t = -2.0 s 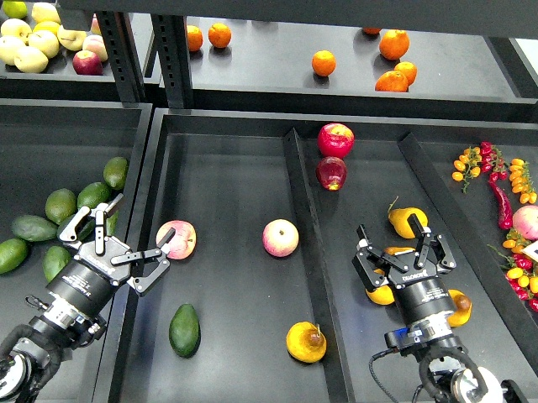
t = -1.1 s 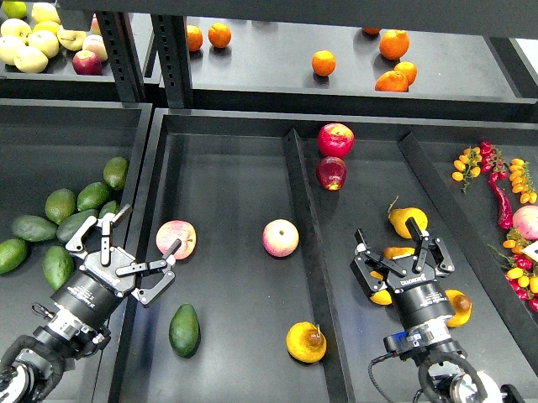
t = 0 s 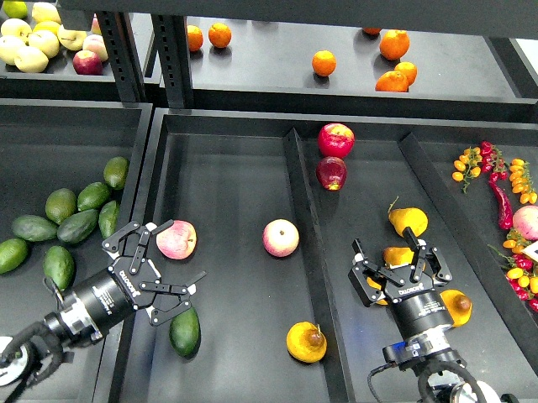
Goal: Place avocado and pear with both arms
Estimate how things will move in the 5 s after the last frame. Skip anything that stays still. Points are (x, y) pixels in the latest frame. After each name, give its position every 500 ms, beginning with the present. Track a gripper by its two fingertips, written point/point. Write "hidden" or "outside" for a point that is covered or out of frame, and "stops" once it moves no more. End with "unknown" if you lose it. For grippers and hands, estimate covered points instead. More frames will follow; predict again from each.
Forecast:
green avocado: (184, 331) (184, 331) (184, 331) (184, 331) (184, 331) (184, 331) (184, 331) (194, 332) (196, 309) (120, 265) (45, 222)
robot's left gripper: (174, 228)/(207, 271) (212, 240)/(193, 285) (190, 302)/(146, 313) (212, 293)/(167, 289) (190, 304)/(146, 298) (194, 321)/(150, 316) (205, 324)/(163, 319) (193, 334)/(187, 334) (207, 295)/(204, 295) (133, 163)/(130, 165) (29, 204)/(25, 207)
robot's right gripper: (401, 240)/(356, 249) (390, 223)/(347, 231) (385, 177)/(342, 187) (386, 171)/(343, 180) (391, 165)/(347, 174) (391, 165)/(347, 173) (390, 165)/(347, 174) (389, 166)/(346, 174) (389, 169)/(346, 178) (385, 169)/(341, 179) (378, 167)/(335, 178)

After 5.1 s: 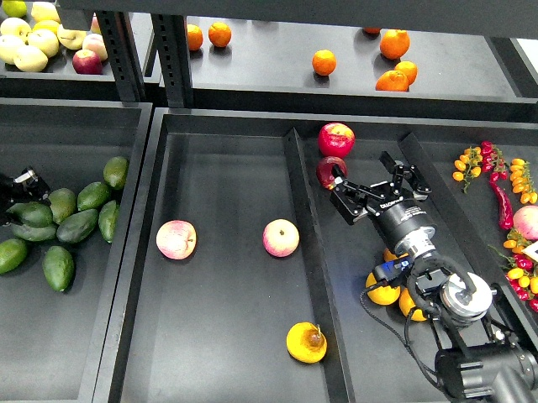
green avocado: (31, 214) (56, 246) (66, 269) (69, 271) (86, 258) (87, 250) stops
robot's left gripper: (29, 213)/(24, 217) (57, 243)/(51, 248) (70, 265)/(56, 275) (76, 260)/(47, 278) (81, 243)/(44, 268) (113, 143)/(112, 189) (119, 182)/(147, 224) (142, 211)/(181, 247) (94, 206)/(140, 236) (86, 216)/(133, 243) (90, 228)/(136, 256)
robot's right gripper: (378, 168)/(335, 178) (379, 167)/(335, 178) (381, 167)/(337, 177) (381, 167)/(337, 178) (381, 168)/(337, 179) (378, 180)/(335, 191) (333, 183)/(294, 208) (309, 183)/(295, 233) (302, 219)/(305, 268) (297, 272)/(310, 316) (299, 295)/(315, 336)

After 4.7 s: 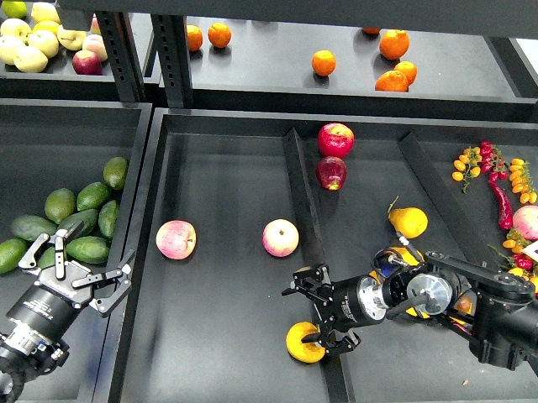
yellow pear: (306, 342) (306, 342) (306, 342) (302, 342) (297, 342) (297, 331) (324, 290) (394, 322) (405, 346) stops
robot's left gripper: (88, 223)/(134, 251) (91, 229)/(137, 257) (91, 230)/(137, 257) (91, 234)/(137, 261) (91, 234)/(137, 262) (94, 236)/(139, 263) (96, 236)/(141, 264) (100, 237)/(144, 265) stops
robot's right gripper: (296, 286)/(311, 328) (299, 301)/(317, 342) (312, 313)/(328, 350) (314, 322)/(325, 350) (307, 330)/(312, 343) (304, 336)/(305, 340) (333, 280)/(334, 286) (415, 328)/(417, 336) (418, 339)/(424, 359) (420, 322)/(435, 365) (450, 264)/(463, 311)

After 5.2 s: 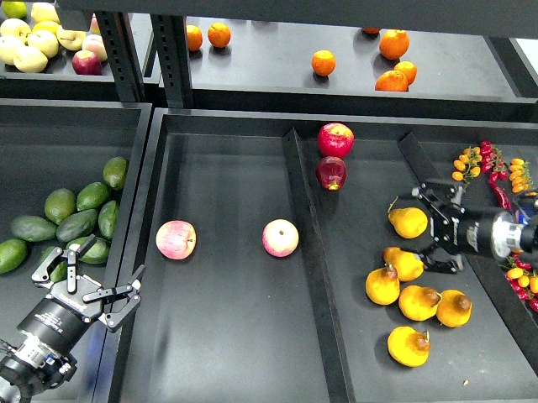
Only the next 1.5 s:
robot's left gripper: (101, 241)/(145, 269) (102, 249)/(146, 277) (115, 257)/(157, 286) (133, 265)/(173, 296)
robot's right gripper: (417, 201)/(418, 249) (326, 159)/(307, 202) (329, 171)/(297, 205) (335, 213)/(300, 245)

